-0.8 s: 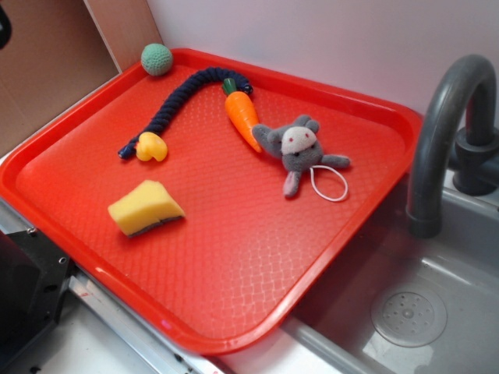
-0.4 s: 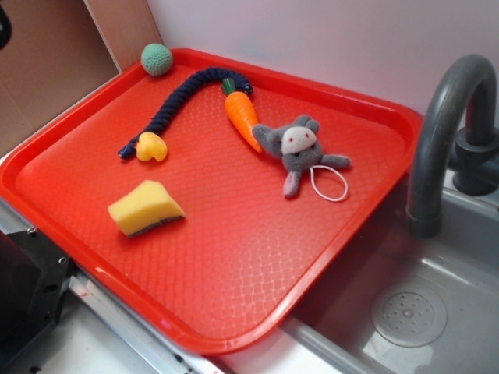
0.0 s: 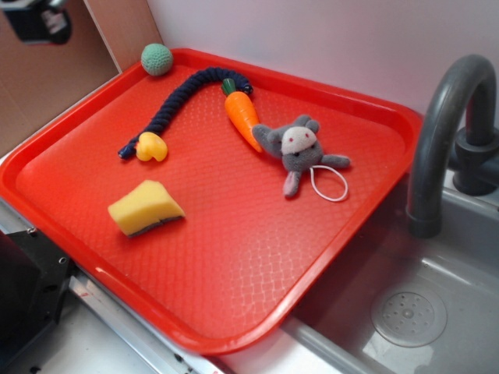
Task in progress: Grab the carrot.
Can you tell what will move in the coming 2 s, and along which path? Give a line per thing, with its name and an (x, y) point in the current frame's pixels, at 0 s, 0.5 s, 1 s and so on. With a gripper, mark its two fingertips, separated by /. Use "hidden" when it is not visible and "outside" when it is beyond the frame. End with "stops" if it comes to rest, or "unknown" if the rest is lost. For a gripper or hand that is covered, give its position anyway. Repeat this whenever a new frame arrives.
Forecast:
robot's right gripper: outside/(57, 49) (85, 60)/(152, 43) (164, 90)/(221, 68) (215, 129)/(269, 117) (237, 131)/(284, 120)

